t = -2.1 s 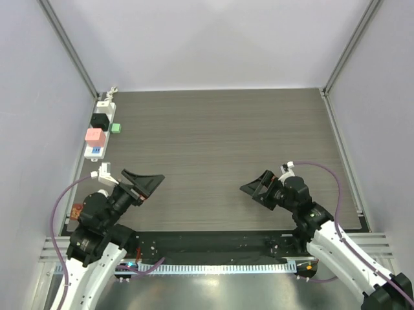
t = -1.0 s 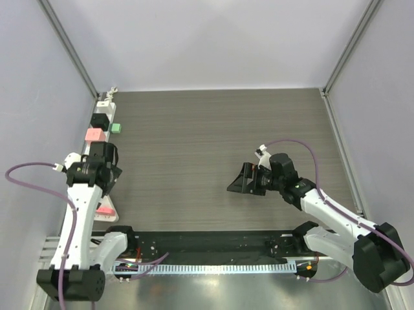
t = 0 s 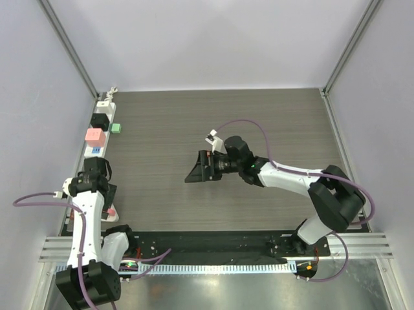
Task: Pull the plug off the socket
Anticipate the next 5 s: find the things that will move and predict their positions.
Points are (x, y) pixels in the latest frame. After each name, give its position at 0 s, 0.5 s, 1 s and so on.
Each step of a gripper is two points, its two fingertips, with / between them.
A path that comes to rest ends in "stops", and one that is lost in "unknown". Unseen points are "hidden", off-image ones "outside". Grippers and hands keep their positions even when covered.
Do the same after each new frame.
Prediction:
white triangular socket: (99, 209) (99, 209) (109, 200) (125, 188) (144, 186) (152, 186) stops
flat pink plug: (106, 211) (106, 211) (114, 204) (127, 194) (142, 193) (151, 193) (154, 193) (155, 187) (160, 173) (189, 194) (204, 201)
dark red cube plug: (79, 212) (79, 212) hidden hidden (130, 179) (140, 176) (143, 176) (142, 177) hidden hidden (140, 178)
robot's left gripper: (104, 215)/(109, 198) (107, 211)/(109, 203) (109, 205)/(110, 202) (126, 194)/(128, 191) (144, 195)/(146, 193) (151, 193)/(153, 191) (155, 194)/(157, 192) (152, 190)/(154, 188) (158, 175)/(160, 174) (189, 200)/(191, 199) (202, 204)/(204, 203)
robot's right gripper: (186, 180)/(197, 179) (158, 168)/(170, 167) (158, 169)/(169, 168) (161, 173)/(171, 172) (163, 176)/(172, 177) (163, 182)/(172, 186) (163, 185)/(169, 186) (161, 182)/(165, 184) stops

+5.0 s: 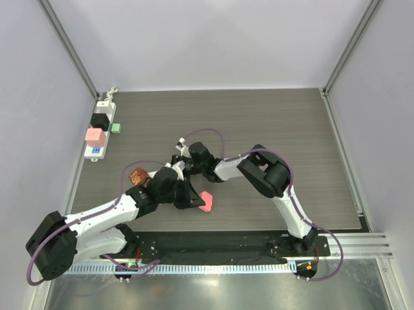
robot's left gripper: (202, 203)/(204, 203) (197, 207)/(201, 205) (185, 206)/(197, 201) (142, 186)/(158, 175) (127, 191)/(146, 175) (133, 184)/(148, 168) (133, 185)/(146, 170) (137, 184)/(146, 173) (138, 183)/(147, 173) (136, 184)/(145, 173) (141, 183)/(150, 173)

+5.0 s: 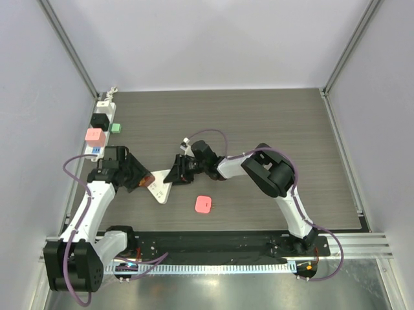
dark red cube plug: (145, 180) (146, 179) (145, 178) (145, 178) (146, 178) (146, 178) (146, 178) (144, 178) (144, 178) (147, 175) (154, 168)
robot's left gripper: (141, 183)/(150, 173) (142, 182)/(151, 173) (140, 182)/(149, 172) (140, 181)/(149, 172) (142, 183)/(154, 171) (140, 184)/(153, 171) (144, 182)/(153, 173) (143, 183)/(152, 174) (142, 183)/(152, 174) (144, 182)/(154, 174) (153, 175)/(162, 168)

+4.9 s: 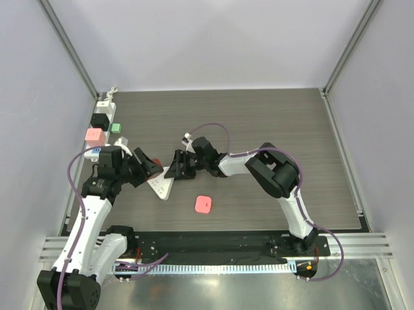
white triangular socket: (160, 181) (160, 181) (160, 181) (160, 181) (160, 181) (160, 181) (160, 181) (160, 181) (160, 181) (158, 183) (148, 190)
dark red cube plug: (153, 168) (175, 175) (198, 182) (204, 182) (204, 183) (204, 184) (198, 185) stops
robot's left gripper: (152, 175)/(161, 168) (174, 178)/(181, 172) (200, 188)/(207, 184) (206, 182)/(214, 178) (204, 189)/(213, 184) (200, 190)/(214, 184) (185, 189)/(203, 184) (163, 163)/(185, 166) (161, 164)/(181, 172) (159, 167)/(176, 174) (138, 172)/(155, 175)
robot's right gripper: (166, 176)/(175, 178) (195, 163)/(209, 166) (220, 158)/(234, 163) (220, 156)/(233, 161) (219, 157)/(233, 162) (219, 158)/(232, 163) (218, 158)/(231, 163) stops

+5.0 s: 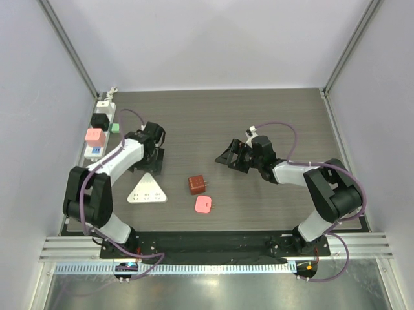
white triangular socket: (147, 191) (147, 191) (144, 191) (141, 192) (127, 201) (123, 203) (122, 203) (114, 204) (106, 208) stops
robot's left gripper: (135, 171)/(154, 174) (155, 170)/(174, 164) (164, 187)/(173, 179) (146, 197)/(154, 188) (122, 196)/(131, 187) (112, 189)/(126, 176) (131, 207)/(146, 192) (120, 208)/(132, 190) (102, 208)/(111, 189) (93, 172)/(111, 155) (92, 148)/(112, 138)

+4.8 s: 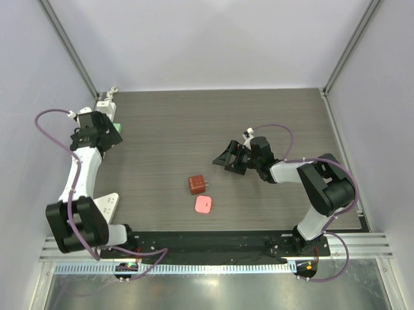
long white power strip: (100, 131) (100, 131) (100, 131) (100, 131) (103, 131) (129, 136) (159, 141) (171, 148) stops
pink cube plug: hidden (95, 137) (95, 137) (95, 137) (99, 136) hidden hidden hidden (169, 156) stops
black cube plug: hidden (100, 121) (100, 121) (100, 121) (101, 121) (129, 126) (160, 131) (173, 138) stops
small green plug: (116, 129) (116, 129) (116, 129) (116, 129) (118, 127) (145, 132) (175, 138) (187, 146) stops
white charger plug: (103, 107) (103, 107) (103, 107) (103, 107) (103, 107) (131, 111) (162, 116) (178, 123) stops
robot's left gripper: (94, 151)/(115, 140) (88, 149)/(109, 143) (86, 155)/(105, 151) (86, 151)/(105, 149) (92, 150)/(110, 149) (119, 149)/(136, 148) (147, 160)/(165, 161) (158, 165)/(179, 170) (159, 136)/(182, 139) (175, 133)/(177, 133) (177, 136)/(177, 136)
robot's right gripper: (214, 162)/(225, 168) (213, 161)/(223, 167) (211, 161)/(221, 167) (211, 161)/(221, 167) (211, 161)/(221, 167) (212, 162)/(221, 168) (212, 162)/(222, 168) (212, 164)/(223, 170) (208, 163)/(219, 168) (197, 153)/(206, 158) (191, 146)/(200, 151)

